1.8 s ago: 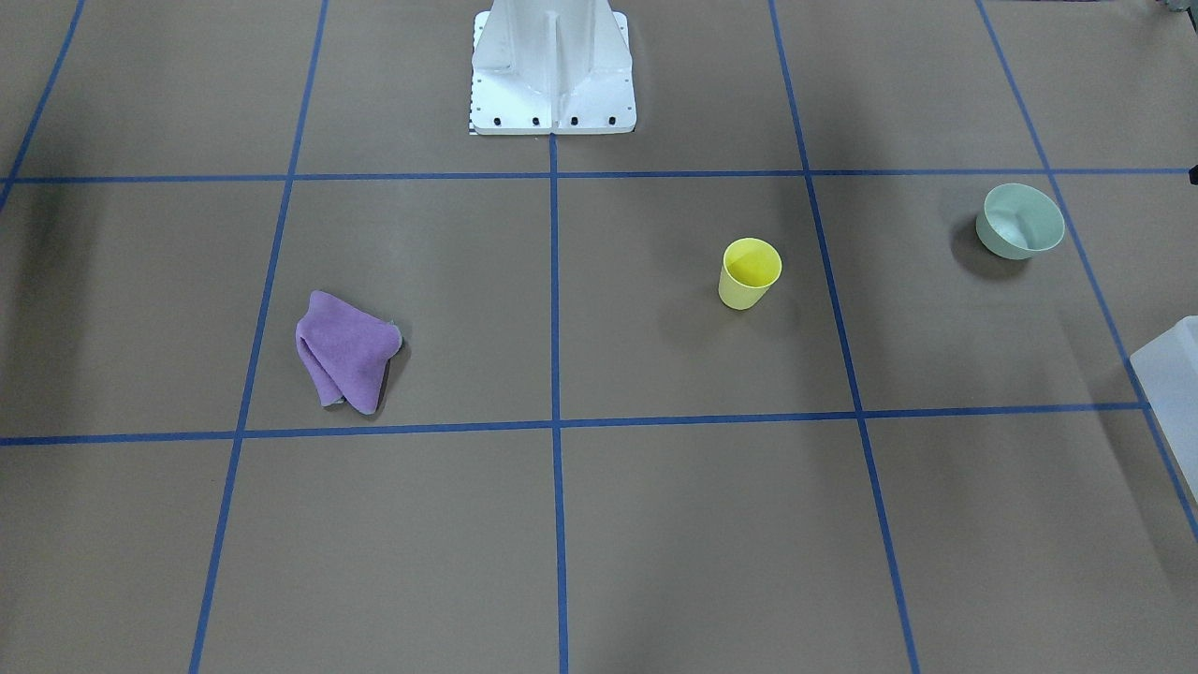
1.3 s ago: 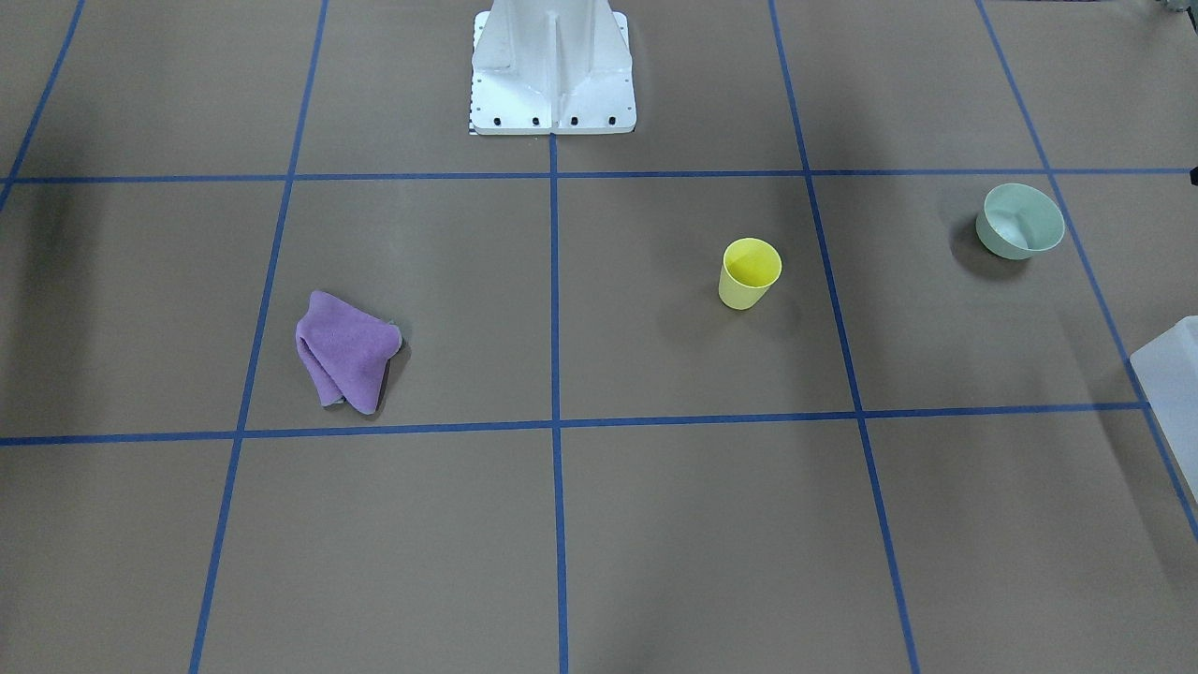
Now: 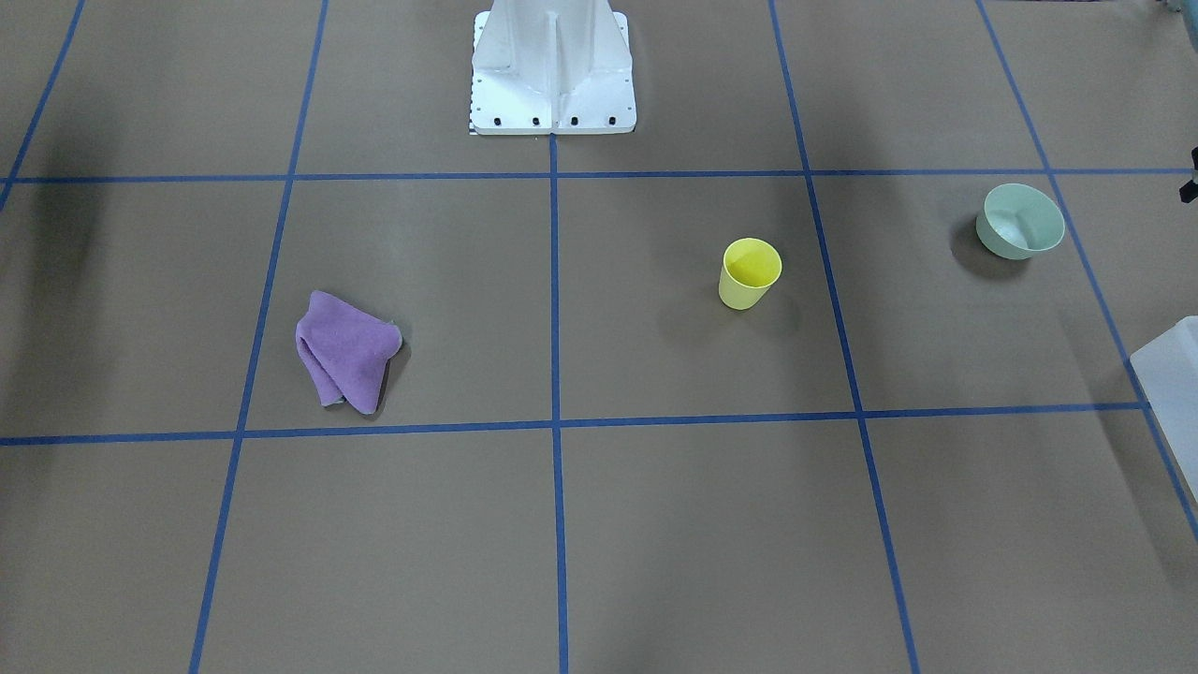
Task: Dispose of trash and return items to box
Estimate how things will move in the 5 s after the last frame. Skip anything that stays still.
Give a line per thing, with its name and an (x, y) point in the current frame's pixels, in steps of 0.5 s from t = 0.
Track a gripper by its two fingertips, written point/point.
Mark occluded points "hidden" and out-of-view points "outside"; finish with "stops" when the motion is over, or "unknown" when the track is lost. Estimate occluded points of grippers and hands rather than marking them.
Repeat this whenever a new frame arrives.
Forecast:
pale green bowl: (1020, 221) (1020, 221) (1020, 221) (1020, 222) (1020, 228) (1041, 245) (1081, 273) (1110, 294) hidden hidden hidden
robot's left gripper: outside/(1183, 200) (1193, 227)/(1127, 212) (1131, 242)/(1074, 228) (1101, 245)/(1050, 230) (1063, 243)/(1059, 241) (1041, 237)/(1040, 237) (1086, 278)/(1085, 277) outside outside outside outside

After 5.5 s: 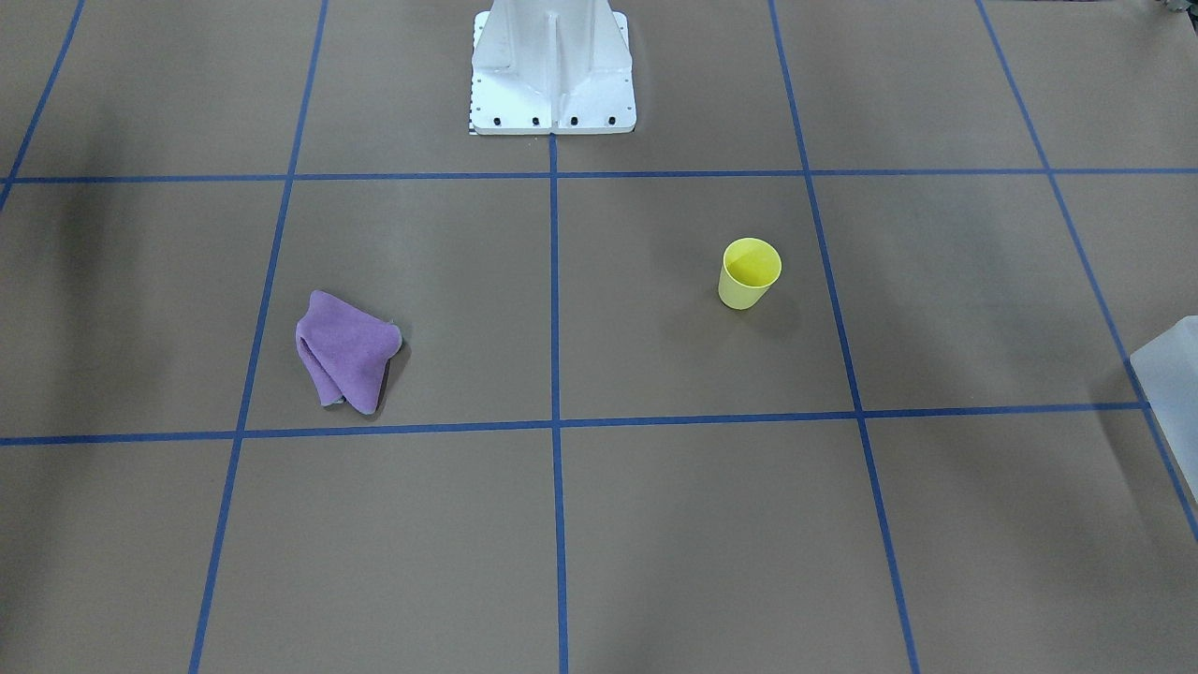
yellow cup: (749, 273) (749, 273) (749, 273) (749, 273) (749, 273) (746, 273) (742, 272) (760, 277) (864, 302) (1122, 344) hidden
robot's left gripper: outside outside (1034, 294)/(966, 273) (898, 266)/(833, 241) (851, 275)/(789, 252) (821, 292)/(770, 272) (786, 283)/(740, 264) (764, 278)/(759, 276) (877, 307)/(875, 306) (1174, 337)/(1172, 337) outside

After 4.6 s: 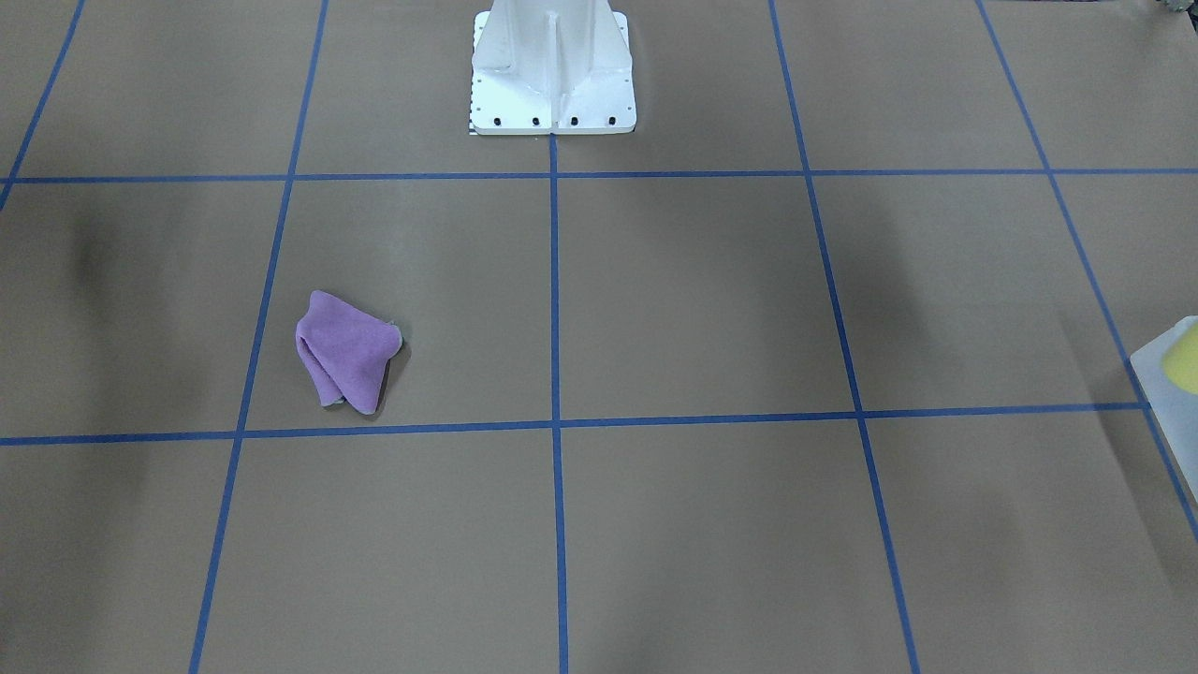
purple cloth: (348, 350) (348, 350) (348, 350) (348, 350) (348, 350) (348, 350) (348, 350) (348, 350) (348, 350) (347, 350) (285, 355)
robot's right gripper: outside outside outside outside outside outside outside (147, 309)/(56, 315) (305, 319)/(230, 318) (318, 327)/(264, 326) (298, 346)/(293, 346)

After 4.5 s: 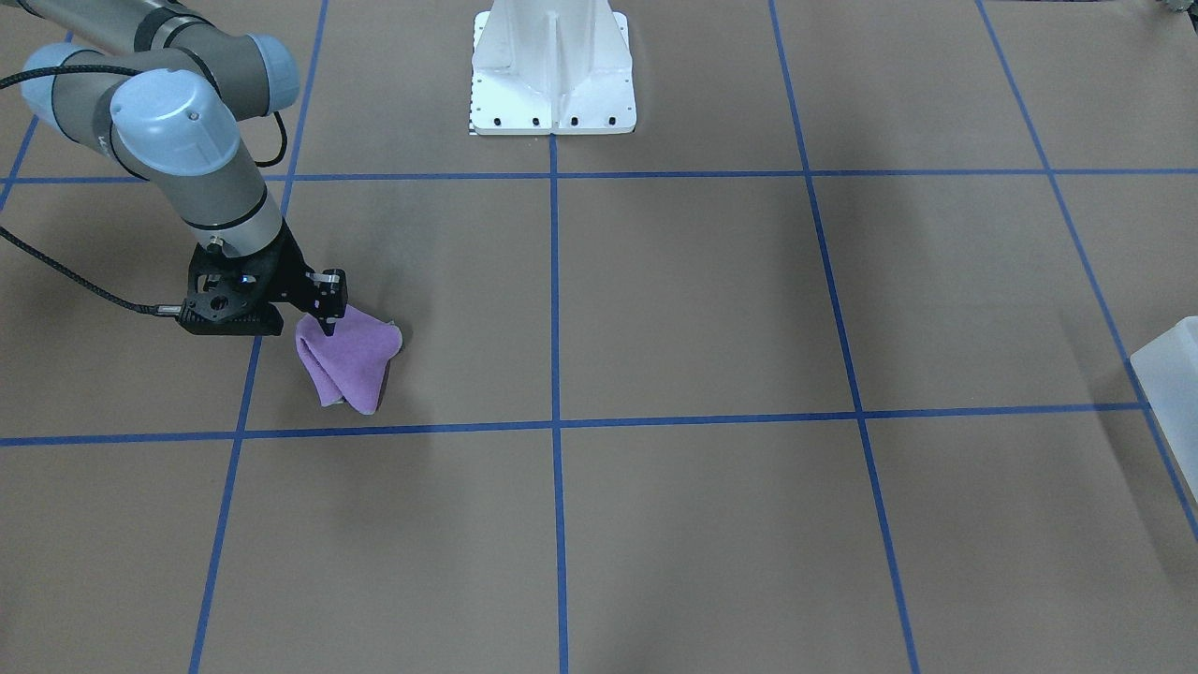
purple cloth: (348, 350) (286, 355) (224, 359) (191, 361) hidden hidden hidden hidden hidden hidden hidden
robot's right gripper: (319, 326)/(263, 326) (299, 346)/(293, 346) (231, 341)/(228, 341) outside outside outside outside outside outside outside outside

